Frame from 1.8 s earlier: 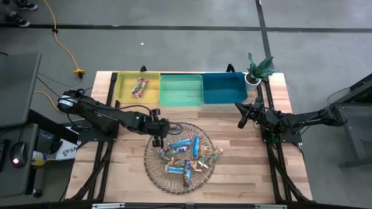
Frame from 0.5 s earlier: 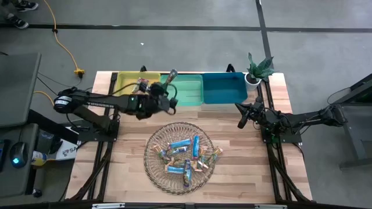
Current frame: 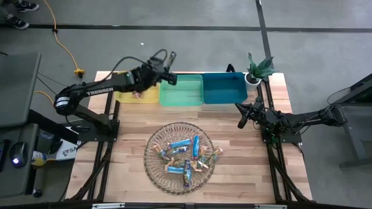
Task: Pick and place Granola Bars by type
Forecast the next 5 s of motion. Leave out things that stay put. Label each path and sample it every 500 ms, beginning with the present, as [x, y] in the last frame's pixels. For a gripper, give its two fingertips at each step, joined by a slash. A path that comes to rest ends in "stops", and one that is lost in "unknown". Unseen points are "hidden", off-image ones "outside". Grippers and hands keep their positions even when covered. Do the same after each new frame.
dark silver granola bar: [171, 59] [171, 62] [170, 75] [168, 88] [168, 93] hidden hidden [168, 93] stops
robot's left gripper: [168, 67]/[169, 67] [169, 69]/[170, 69] [170, 85]/[170, 85] [165, 89]/[166, 89] [164, 89]/[170, 90] [177, 89]/[181, 92] [169, 89]/[172, 93] [156, 113]/[158, 119] [155, 133]/[154, 140] [158, 144]/[154, 151] [160, 151]/[155, 156]

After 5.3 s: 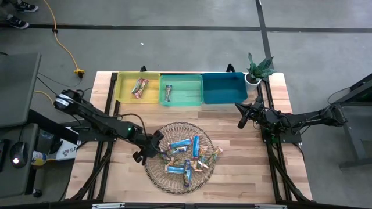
green and tan granola bar: [161, 153] [161, 153] [163, 154] [164, 154] [169, 154] [177, 147] [184, 139] [191, 121] [205, 97] [212, 73] [215, 52]
robot's left gripper: [160, 150]/[155, 155] [163, 148]/[159, 153] [164, 153]/[159, 157] [163, 152]/[161, 155] [167, 150]/[165, 153] [173, 147]/[172, 150] [182, 136]/[182, 140] [188, 118]/[188, 122] [204, 93]/[204, 98] [211, 73]/[213, 77] [213, 52]/[216, 55]

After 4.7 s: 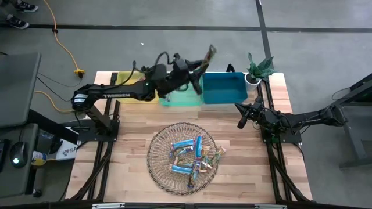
green and tan granola bar: [209, 56] [219, 50] [218, 60] hidden hidden hidden [214, 93] stops
robot's left gripper: [205, 59]/[208, 62] [214, 53]/[217, 55] [212, 68]/[215, 69] [211, 84]/[214, 85] [212, 86]/[215, 86] [211, 86]/[218, 87] [221, 80]/[228, 84] [203, 90]/[207, 97] [192, 87]/[195, 96] [173, 102]/[176, 110] [175, 126]/[176, 135]

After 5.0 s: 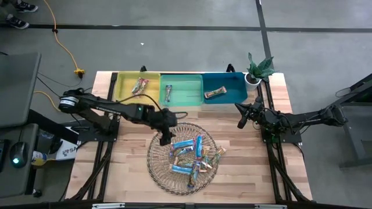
light blue granola bar: [183, 143] [183, 143] [183, 143] [183, 143] [183, 143] [183, 143] [183, 143] [187, 140] [197, 132] [204, 128] [205, 118]
robot's left gripper: [175, 126]/[176, 135] [179, 134]/[179, 144] [179, 135]/[179, 144] [180, 138]/[180, 148] [179, 139]/[179, 149] [179, 142]/[179, 147] [179, 142]/[179, 145] [179, 141]/[179, 144] [187, 132]/[187, 135] [200, 126]/[200, 130] [200, 123]/[199, 125]

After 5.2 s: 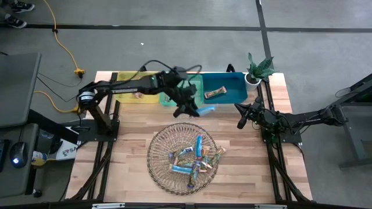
light blue granola bar: [205, 110] [171, 80] [136, 49] [125, 60] hidden hidden hidden [127, 89] stops
robot's left gripper: [200, 114]/[199, 117] [179, 82]/[179, 85] [136, 50]/[139, 52] [123, 64]/[127, 65] [126, 83]/[129, 82] [125, 89]/[128, 88] [125, 92]/[128, 92] [124, 93]/[128, 93] [123, 92]/[131, 92] [127, 88]/[134, 86] [144, 68]/[148, 67]

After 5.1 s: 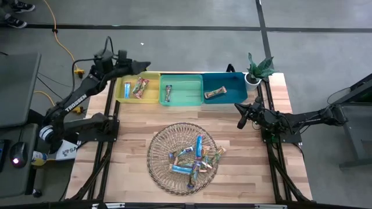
robot's left gripper: [148, 62]/[151, 63] [159, 50]/[160, 56] [176, 90]/[173, 97] [189, 122]/[190, 130] [198, 130]/[204, 134] [204, 129]/[211, 131] [200, 130]/[209, 132] [195, 137]/[204, 139] [198, 141]/[207, 142] [194, 138]/[202, 140] [195, 138]/[204, 140]

